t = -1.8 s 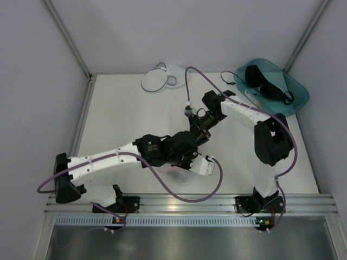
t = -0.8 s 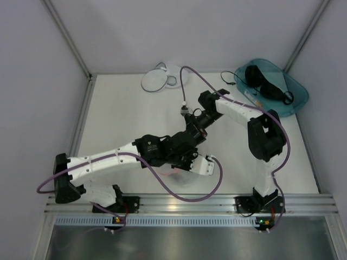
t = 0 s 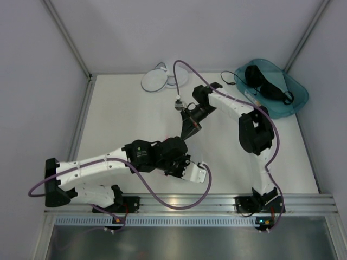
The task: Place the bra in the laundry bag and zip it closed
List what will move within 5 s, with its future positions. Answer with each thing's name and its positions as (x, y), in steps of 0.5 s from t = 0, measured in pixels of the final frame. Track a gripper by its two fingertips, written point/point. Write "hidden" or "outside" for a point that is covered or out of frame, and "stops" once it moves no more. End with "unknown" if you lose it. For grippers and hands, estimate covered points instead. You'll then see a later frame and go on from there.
pink-trimmed mesh laundry bag: (177, 151) (178, 155) (179, 159) (179, 162) (179, 163) (178, 161) (177, 147) (177, 147) (177, 150) (174, 150) (173, 152)
robot's left gripper: (185, 170)/(185, 170) (185, 168)/(185, 168) (189, 161)/(189, 161) (188, 164)/(188, 164) (186, 167)/(186, 167) (190, 163)/(190, 163) (186, 170)/(186, 170) (189, 166)/(189, 166) (193, 158)/(193, 158) (193, 159)/(193, 159) (188, 166)/(188, 166)
robot's right gripper: (181, 141)/(181, 141) (180, 127)/(186, 127) (190, 143)/(195, 145) (186, 141)/(186, 141) (185, 135)/(190, 137) (185, 147)/(189, 147) (185, 141)/(185, 141) (186, 131)/(191, 131) (194, 140)/(199, 142) (190, 145)/(191, 145) (185, 133)/(187, 134)

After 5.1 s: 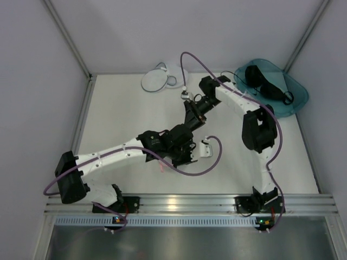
pink-trimmed mesh laundry bag: (173, 153) (172, 151) (173, 154) (174, 155) (175, 154) (176, 154) (178, 154) (178, 154) (177, 150) (177, 140) (177, 154)
robot's left gripper: (188, 163)/(188, 163) (190, 150)/(190, 150) (190, 152)/(190, 152) (187, 158)/(187, 158) (188, 159)/(188, 159) (186, 161)/(186, 161) (189, 155)/(189, 155) (194, 152)/(194, 152) (189, 158)/(189, 158) (180, 171)/(180, 173) (175, 143)/(179, 157)
robot's right gripper: (184, 131)/(188, 133) (192, 139)/(197, 141) (189, 139)/(189, 139) (185, 134)/(192, 138) (186, 143)/(186, 143) (185, 132)/(189, 135) (199, 129)/(205, 131) (192, 138)/(195, 141) (189, 137)/(189, 137) (187, 132)/(187, 132) (192, 146)/(192, 146)

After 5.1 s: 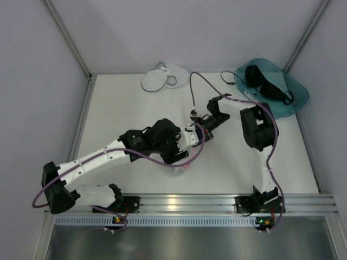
pink-trimmed mesh laundry bag: (177, 156) (177, 154) (175, 150) (159, 145) (143, 140) (126, 129) (114, 97) (110, 97) stops
robot's left gripper: (175, 145)/(179, 160) (180, 161)/(180, 162) (163, 142)/(164, 143) (178, 138)/(187, 156) (167, 145)/(173, 155) (137, 124)/(137, 124) (126, 86)/(126, 86) (116, 86)/(129, 95) (113, 61)/(130, 69) (137, 85)/(150, 90) (149, 87)/(157, 90)
robot's right gripper: (192, 147)/(192, 147) (190, 142)/(193, 146) (206, 106)/(215, 108) (220, 102)/(235, 98) (224, 104)/(240, 100) (232, 95)/(249, 92) (232, 95)/(248, 94) (232, 94)/(247, 93) (234, 89)/(250, 86) (231, 94)/(246, 92) (230, 97)/(245, 95)

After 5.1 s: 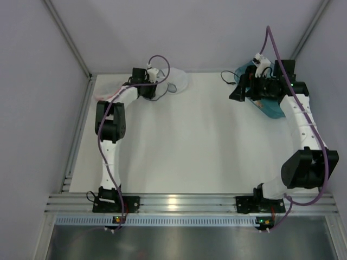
blue-trimmed mesh laundry bag: (165, 83) (178, 114) (199, 131) (199, 131) (198, 130) (197, 132) (196, 135) (187, 124) (180, 119) (179, 120) (175, 117)
robot's left gripper: (151, 94)/(155, 96) (173, 133)/(176, 134) (165, 127)/(169, 139) (175, 144)/(171, 151) (176, 146)/(175, 146) (181, 158)/(181, 158) (192, 124)/(192, 124) (161, 112)/(161, 112) (145, 109)/(147, 106) (165, 115)/(170, 116) (165, 126)/(171, 126)
robot's right gripper: (230, 97)/(244, 95) (229, 101)/(243, 99) (228, 108)/(242, 106) (228, 113)/(241, 111) (229, 115)/(242, 113) (228, 115)/(241, 113) (227, 115)/(240, 113) (226, 116)/(238, 115) (225, 116)/(237, 115) (226, 105)/(238, 105) (260, 75)/(272, 76)

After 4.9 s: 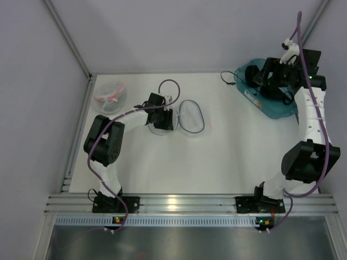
blue-trimmed mesh laundry bag: (177, 118) (169, 111) (166, 109) stops
black bra: (263, 85) (263, 85) (263, 85) (263, 85) (262, 85) (263, 83) (265, 80) (262, 67) (246, 59) (205, 90) (185, 126)
robot's left gripper: (167, 129)/(173, 130) (153, 116)/(160, 117) (158, 116)/(164, 116) (155, 115)/(162, 114) (155, 115)/(161, 114) (154, 114)/(161, 113) (152, 114)/(158, 113) (146, 110)/(152, 110) (139, 110)/(147, 110) (131, 115)/(140, 115) (120, 115)/(130, 114)
robot's right gripper: (253, 80)/(266, 81) (262, 83)/(271, 84) (260, 91)/(270, 89) (259, 97)/(270, 95) (261, 97)/(275, 90) (265, 102)/(273, 96) (275, 85)/(275, 85) (290, 56)/(290, 56) (274, 43)/(274, 43) (224, 79)/(224, 79) (198, 127)/(198, 127)

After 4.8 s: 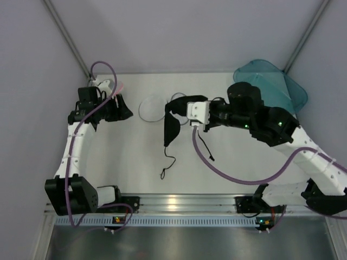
black bra: (181, 116) (190, 138) (196, 148) stops
robot's left gripper: (122, 115)/(133, 114) (125, 120)/(134, 119) (131, 133)/(139, 132) (137, 140)/(145, 142) (146, 146)/(152, 149) (145, 151)/(146, 151) (148, 142)/(148, 142) (177, 132)/(177, 132) (163, 145)/(166, 150) (158, 149)/(154, 159) (158, 156)/(156, 159)
robot's right gripper: (195, 109)/(195, 108) (211, 146)/(211, 146) (218, 153)/(214, 143) (236, 135)/(238, 116) (240, 127)/(252, 114) (241, 127)/(256, 118) (241, 127)/(255, 119) (241, 127)/(255, 120) (245, 130)/(259, 123) stops

